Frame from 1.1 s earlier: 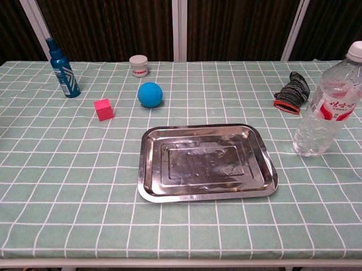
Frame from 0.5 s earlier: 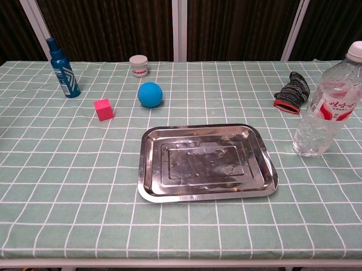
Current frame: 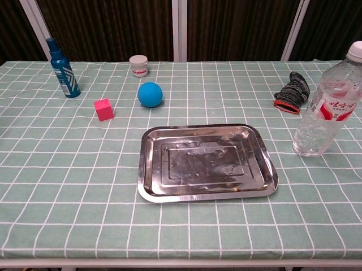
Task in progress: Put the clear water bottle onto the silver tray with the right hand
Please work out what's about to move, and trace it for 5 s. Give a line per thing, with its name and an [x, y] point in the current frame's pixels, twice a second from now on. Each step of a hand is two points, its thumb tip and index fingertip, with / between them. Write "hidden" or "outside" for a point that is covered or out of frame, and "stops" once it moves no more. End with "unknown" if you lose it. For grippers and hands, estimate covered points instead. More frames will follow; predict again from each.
clear water bottle: [331, 102] [332, 102] [329, 82] [325, 46] [334, 60] [313, 54] [274, 64] [299, 60] [295, 67] [244, 87] [219, 103]
right robot hand: outside [332, 120]/[332, 97] [314, 94]/[311, 71] [313, 52]/[312, 27] [315, 74]/[315, 52] [295, 64]/[294, 40] [254, 77]/[252, 54] [279, 72]/[278, 49] [274, 81]/[273, 58] [224, 107]/[222, 80] [204, 125]/[200, 92]

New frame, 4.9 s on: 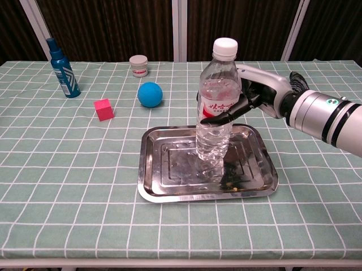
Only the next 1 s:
clear water bottle: [218, 102] [224, 108] [224, 108]
right robot hand: [200, 122]/[199, 95] [220, 136]/[205, 80] [335, 119]/[336, 79]

